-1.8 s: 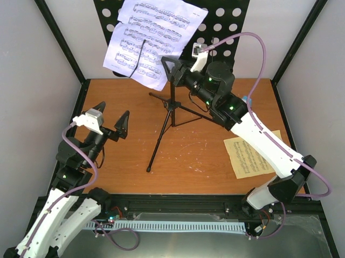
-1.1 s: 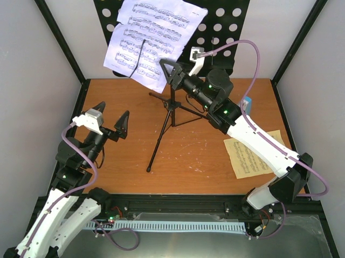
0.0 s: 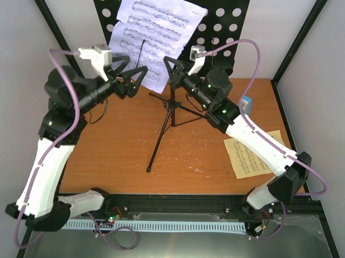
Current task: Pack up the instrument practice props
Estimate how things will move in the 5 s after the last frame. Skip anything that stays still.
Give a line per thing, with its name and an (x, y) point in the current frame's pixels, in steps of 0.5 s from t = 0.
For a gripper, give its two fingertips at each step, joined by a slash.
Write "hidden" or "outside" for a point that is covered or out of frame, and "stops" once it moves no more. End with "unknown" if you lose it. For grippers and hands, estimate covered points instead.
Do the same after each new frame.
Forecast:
white sheet music page: (151, 38) (153, 38) (154, 39) (154, 40) (159, 43) (178, 53) (210, 82) (201, 130) (192, 148) (216, 148) (237, 148)
robot's left gripper: (128, 58)/(145, 68) (130, 55)/(141, 59) (137, 53)/(144, 55) (144, 56)/(145, 57) (143, 60)/(144, 60) (142, 59)/(142, 59) (136, 56)/(143, 59) (122, 74)/(140, 87) (106, 93)/(128, 98) (105, 95)/(128, 100) (105, 96)/(128, 101)
robot's right gripper: (165, 58)/(166, 58) (168, 59)/(168, 59) (168, 59)/(169, 59) (168, 59)/(169, 59) (170, 58)/(170, 58) (200, 57)/(201, 57) (237, 79)/(238, 79) (224, 113)/(225, 113) (201, 158)/(201, 158) (229, 154)/(229, 154) (243, 159)/(243, 160)

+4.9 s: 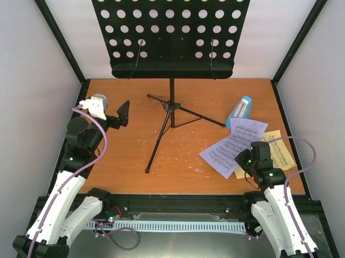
white sheet music page: (235, 146) (241, 152) (239, 156) stops
black perforated music stand: (171, 46) (171, 46) (171, 46) (171, 46) (171, 46) (171, 46) (169, 46) (148, 46) (162, 48) (168, 49) (168, 49)
robot's left gripper: (105, 96)/(128, 101) (106, 97)/(128, 102) (107, 97)/(129, 102) (120, 101)/(137, 104) (157, 125)/(165, 125) (163, 122)/(169, 123) (168, 122)/(170, 123) (156, 125)/(158, 126) (176, 127)/(178, 127) (160, 121)/(176, 123) (148, 116)/(162, 125)
robot's right gripper: (240, 157)/(240, 157) (244, 164)/(245, 165) (247, 154)/(255, 169) (245, 136)/(258, 150) (225, 139)/(239, 145) (223, 142)/(237, 147) stops

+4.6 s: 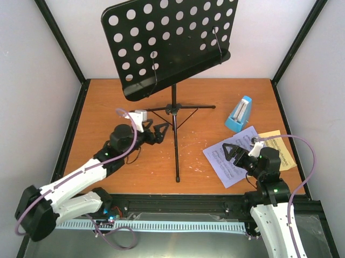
black perforated music stand: (168, 49) (168, 49) (168, 49) (168, 49) (168, 49) (168, 49) (167, 50) (166, 52) (164, 55) stops
robot's left gripper: (152, 120)/(167, 123) (154, 116)/(165, 125) (164, 110)/(170, 116) (165, 108)/(169, 112) (165, 108)/(170, 112) (167, 110)/(170, 112) (167, 111)/(170, 112) (166, 117)/(169, 116) (162, 120)/(166, 118) (158, 118)/(165, 122) (165, 118)/(170, 123)

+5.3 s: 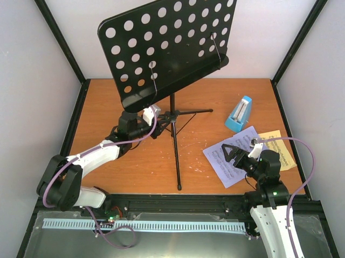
robot's left gripper: (166, 118)/(170, 122) (166, 118)/(170, 121) (167, 122)/(170, 122) (163, 125)/(170, 122) (156, 117)/(167, 124) (163, 121)/(170, 128) (164, 118)/(169, 123) (164, 118)/(171, 125) (166, 120)/(171, 125) (167, 120)/(171, 124) (166, 124)/(169, 124)

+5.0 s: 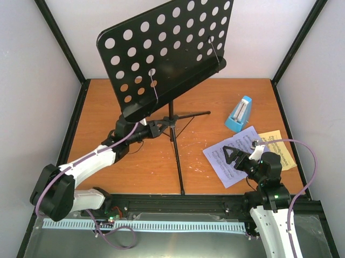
black perforated music stand: (164, 61) (167, 68) (167, 68) (168, 68) (167, 68) (165, 69) (162, 69) (162, 69) (161, 69) (160, 60) (160, 55)
robot's left gripper: (166, 125)/(169, 124) (157, 123)/(166, 123) (163, 124)/(172, 129) (164, 125)/(170, 128) (165, 128)/(169, 129) (165, 130)/(168, 129) (163, 132)/(166, 130) (144, 118)/(158, 117) (133, 111)/(151, 113) (126, 110)/(146, 114) (125, 110)/(146, 115)
robot's right gripper: (224, 147)/(238, 152) (225, 147)/(238, 152) (224, 147)/(238, 153) (224, 148)/(237, 153) (219, 148)/(231, 151) (215, 149)/(224, 149) (186, 161)/(197, 156) (171, 154)/(179, 150) (171, 151)/(173, 150) (171, 145)/(172, 144) (169, 139)/(171, 138)

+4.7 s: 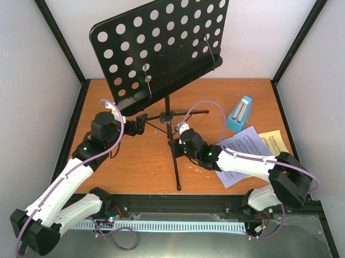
robot's left gripper: (126, 110)/(146, 115) (125, 110)/(145, 115) (126, 112)/(145, 115) (156, 132)/(167, 135) (165, 137)/(172, 138) (169, 136)/(174, 137) (172, 138)/(175, 138) (174, 136)/(175, 136) (169, 135)/(171, 135) (169, 132)/(170, 133) (171, 132)/(172, 133)
robot's right gripper: (170, 142)/(171, 141) (167, 138)/(176, 136) (180, 130)/(197, 127) (189, 116)/(200, 112) (177, 107)/(184, 101) (166, 95)/(172, 88) (162, 93)/(165, 89) (162, 92)/(164, 89) (159, 95)/(161, 91) (158, 101)/(160, 98) (161, 104)/(164, 101)

